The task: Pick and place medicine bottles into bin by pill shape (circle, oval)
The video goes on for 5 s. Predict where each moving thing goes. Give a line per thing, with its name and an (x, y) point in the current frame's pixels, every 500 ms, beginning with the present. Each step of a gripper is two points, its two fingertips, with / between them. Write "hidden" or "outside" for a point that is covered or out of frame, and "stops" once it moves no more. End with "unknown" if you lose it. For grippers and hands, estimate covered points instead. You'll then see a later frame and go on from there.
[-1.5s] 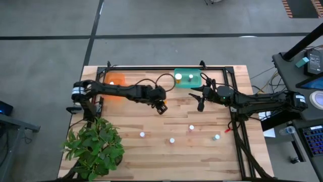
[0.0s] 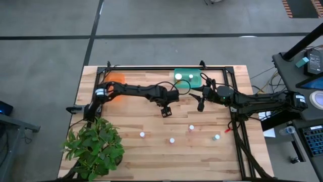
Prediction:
robot's left gripper: (164, 100)/(166, 108) (170, 95)/(171, 104) (169, 85)/(171, 96) (164, 81)/(167, 91) stops
robot's right gripper: (189, 93)/(190, 89) (189, 96)/(190, 92) (182, 99)/(183, 95) (168, 99)/(168, 97) (162, 101)/(162, 101) (161, 103)/(161, 103) (160, 103)/(160, 103) (161, 104)/(161, 104) (160, 101)/(160, 101) (162, 104)/(163, 100) (160, 103)/(160, 102)

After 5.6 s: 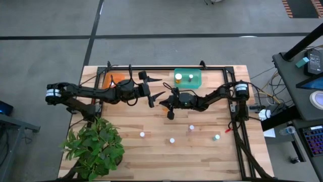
amber pill bottle with white cap: (165, 106) (165, 106) (165, 106) (165, 106) (165, 106) (165, 106) (165, 106) (166, 105) (172, 102) (179, 95) (190, 74)
robot's left gripper: (162, 80)/(165, 90) (162, 80)/(165, 90) (162, 80)/(165, 90) (162, 80)/(165, 90) (162, 80)/(165, 90) (162, 79)/(165, 90) (162, 80)/(165, 90) (162, 80)/(165, 90) (162, 79)/(165, 90) (160, 76)/(164, 86) (157, 69)/(162, 78)
robot's right gripper: (159, 102)/(159, 102) (160, 104)/(160, 104) (160, 102)/(160, 102) (160, 104)/(160, 104) (165, 100)/(165, 100) (166, 107)/(167, 100) (163, 109)/(164, 101) (164, 108)/(164, 103) (170, 102)/(171, 97) (176, 92)/(177, 90) (187, 69)/(191, 66)

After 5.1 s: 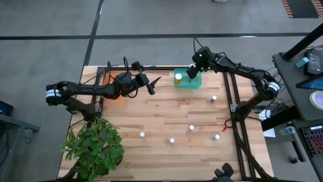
amber pill bottle with white cap: (192, 70) (199, 71) (198, 77) (197, 79) (196, 80) stops
robot's left gripper: (156, 66)/(161, 76) (154, 63)/(160, 72) (154, 63)/(160, 72) (154, 63)/(160, 72) (154, 64)/(160, 73) (154, 65)/(160, 74) (154, 65)/(160, 73) (154, 65)/(160, 74) (154, 65)/(160, 74) (156, 71)/(162, 79) (160, 79)/(164, 88)
robot's right gripper: (189, 69)/(193, 66) (197, 70)/(201, 66) (196, 77)/(200, 73) (195, 79)/(199, 75) (194, 79)/(198, 76) (192, 81)/(196, 77) (192, 82)/(196, 78) (193, 79)/(197, 75) (192, 79)/(196, 74) (189, 91)/(192, 85) (192, 99)/(193, 92)

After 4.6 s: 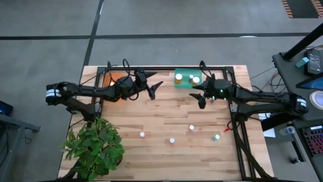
robot's left gripper: (157, 73)/(163, 81) (160, 80)/(165, 89) (164, 86)/(167, 96) (170, 89)/(173, 98) (173, 96)/(177, 105) (151, 119)/(158, 125) (140, 125)/(147, 131) (137, 129)/(141, 138) (141, 128)/(142, 138) stops
robot's right gripper: (190, 94)/(192, 88) (193, 100)/(194, 93) (197, 105)/(196, 97) (201, 106)/(201, 97) stops

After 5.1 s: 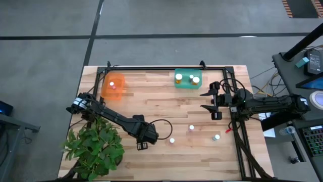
robot's left gripper: (142, 131)/(143, 136) (142, 132)/(142, 136) (141, 123)/(142, 127) (135, 92)/(137, 95) (121, 75)/(123, 77) (116, 77)/(119, 78) (115, 78)/(118, 79) (115, 82)/(118, 83) stops

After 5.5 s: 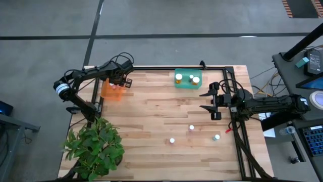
robot's left gripper: (116, 82)/(118, 83) (114, 82)/(119, 84) (119, 79)/(124, 81) (142, 77)/(146, 81) (158, 76)/(161, 82) stops
robot's right gripper: (200, 105)/(199, 96) (200, 105)/(199, 96) (200, 104)/(199, 95) (199, 103)/(198, 96) (195, 112)/(194, 106) (199, 122)/(203, 119) (192, 126)/(197, 122) (199, 132)/(198, 125) (190, 133)/(190, 126) (190, 131)/(190, 127) (190, 130)/(189, 128)

